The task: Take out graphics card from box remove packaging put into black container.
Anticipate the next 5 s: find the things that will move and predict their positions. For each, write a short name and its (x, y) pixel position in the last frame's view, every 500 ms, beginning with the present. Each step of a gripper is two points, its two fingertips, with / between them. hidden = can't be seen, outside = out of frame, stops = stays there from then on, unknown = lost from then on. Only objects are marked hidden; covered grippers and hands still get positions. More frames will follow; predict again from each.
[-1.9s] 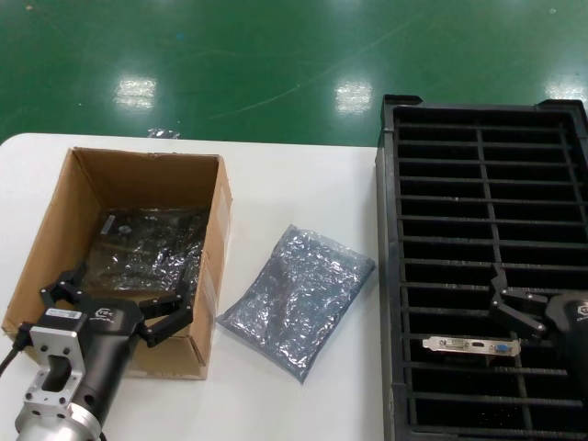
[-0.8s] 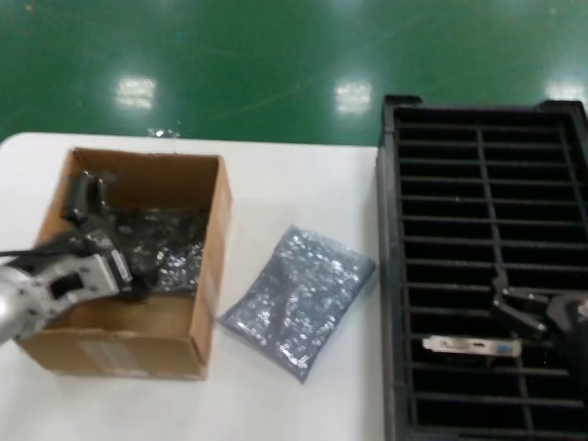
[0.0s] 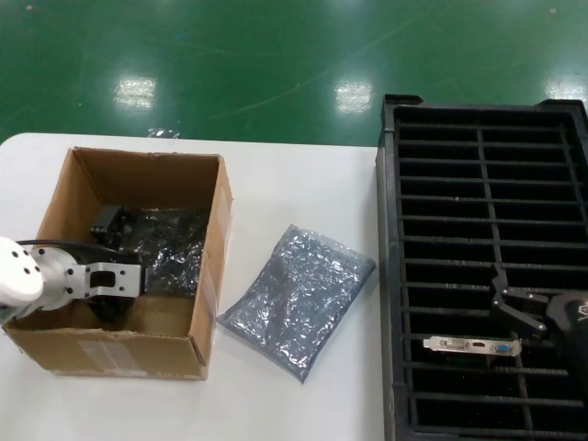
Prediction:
graphics card: (141, 250) (141, 248) (142, 244) (142, 240) (135, 235) (124, 214) (126, 198) (131, 193) (133, 197) stops
translucent grey anti-static bag: (148, 251) (149, 248) (151, 246) (151, 242) (148, 238) (142, 214) (147, 198) (154, 195) (156, 201) stops
robot's left gripper: (134, 221)/(130, 296) (140, 210)/(135, 277) (135, 225)/(131, 279) (134, 235)/(132, 261) (124, 232)/(124, 240) (108, 203)/(108, 207) (84, 161)/(85, 166) (110, 170)/(112, 176) stops
robot's right gripper: (490, 270)/outside (490, 270)/outside (490, 270)/outside (490, 270)/outside (490, 270)/outside (490, 270)/outside (490, 270)/outside (490, 270)/outside (490, 270)/outside (451, 251)/(548, 232) (343, 266)/(428, 221)

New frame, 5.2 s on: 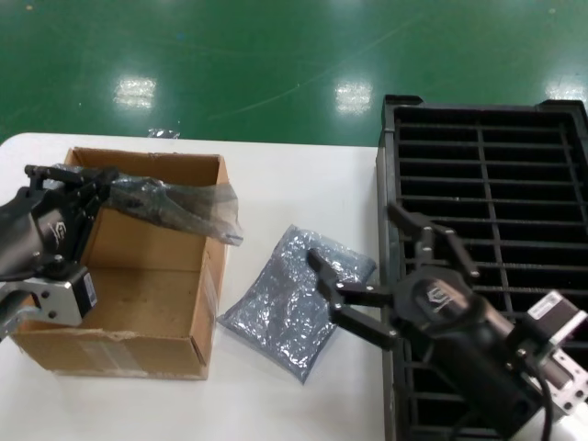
translucent grey anti-static bag: (156, 203) (155, 203) (155, 203) (154, 203) (153, 204) (149, 206) (152, 203) (149, 205) (145, 206) (142, 206) (140, 207)
robot's right gripper: (313, 263)/(391, 215) (247, 251)/(293, 217) (216, 260)/(235, 244) (229, 230)/(234, 226) (202, 235)/(206, 231) (182, 248)/(186, 245) (195, 224)/(199, 221) (181, 235)/(185, 232) (180, 235)/(184, 232) (178, 236)/(191, 225) (169, 239)/(183, 228)

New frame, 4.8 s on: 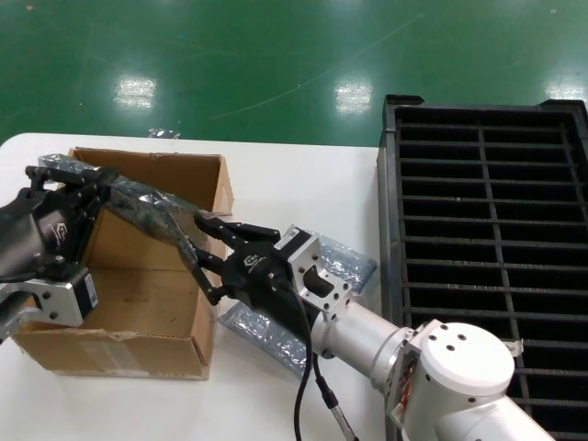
graphics card: (130, 201) (128, 201) (128, 200) (126, 203) (125, 202) (131, 196) (138, 190) (223, 205) (308, 219) (354, 232) (375, 245)
translucent grey anti-static bag: (141, 207) (139, 207) (139, 208) (139, 214) (136, 212) (138, 198) (141, 185) (150, 181) (159, 177) stops
robot's right gripper: (172, 240)/(189, 226) (167, 239)/(176, 232) (166, 240)/(170, 236) (158, 252)/(174, 237) (148, 249)/(168, 232) (152, 244)/(164, 234) (182, 232)/(191, 224) (255, 250)/(263, 241) (380, 273)/(389, 263) (395, 279)/(403, 269) (343, 288)/(349, 276)

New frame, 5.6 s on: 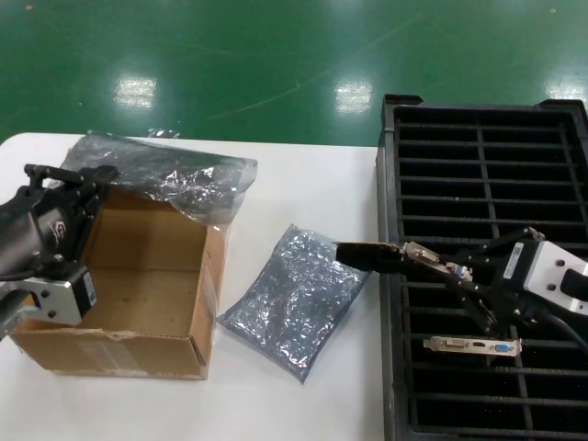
graphics card: (401, 259) (387, 256) (460, 296) (484, 312) (493, 314) (487, 311) (477, 310) (460, 322) stops
translucent grey anti-static bag: (164, 175) (163, 175) (163, 175) (164, 175) (164, 175) (164, 175) (164, 175) (164, 175) (164, 175) (215, 217) (266, 260)
robot's left gripper: (111, 171)/(112, 176) (111, 171)/(112, 176) (111, 171)/(112, 176) (111, 171)/(112, 176) (111, 171)/(112, 176) (111, 171)/(112, 176) (111, 171)/(112, 176) (111, 171)/(112, 176) (113, 173)/(115, 179) (213, 221)/(217, 226) (290, 314)/(294, 315)
robot's right gripper: (445, 281)/(449, 270) (438, 276)/(442, 265) (521, 302)/(523, 290) (541, 318)/(542, 305) (553, 310)/(552, 297) (543, 307)/(542, 295) (526, 309)/(524, 297) (522, 307)/(518, 286) (522, 311)/(514, 258) (530, 329)/(517, 238) (535, 336)/(519, 230)

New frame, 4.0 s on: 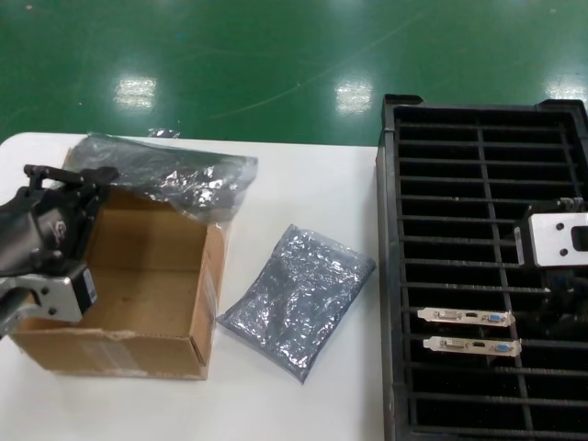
translucent grey anti-static bag: (164, 175) (215, 217) (266, 260) (306, 303) (309, 348) stops
robot's left gripper: (113, 173)/(115, 179) (213, 221)/(217, 226) (290, 314)/(294, 315) (279, 300)/(289, 299) (227, 252)/(254, 254) (138, 163)/(203, 194) (155, 163)/(242, 207) (159, 171)/(253, 214) (142, 191)/(239, 224) (110, 229)/(207, 248) (83, 267)/(181, 275)
robot's right gripper: (522, 311)/(514, 258) (530, 329)/(517, 238) (535, 336)/(519, 230) (536, 337)/(519, 229) (536, 337)/(519, 229) (504, 341)/(489, 233) (388, 342)/(389, 233) (317, 308)/(350, 201) (327, 253)/(396, 169) (413, 237)/(505, 195) (495, 271)/outside

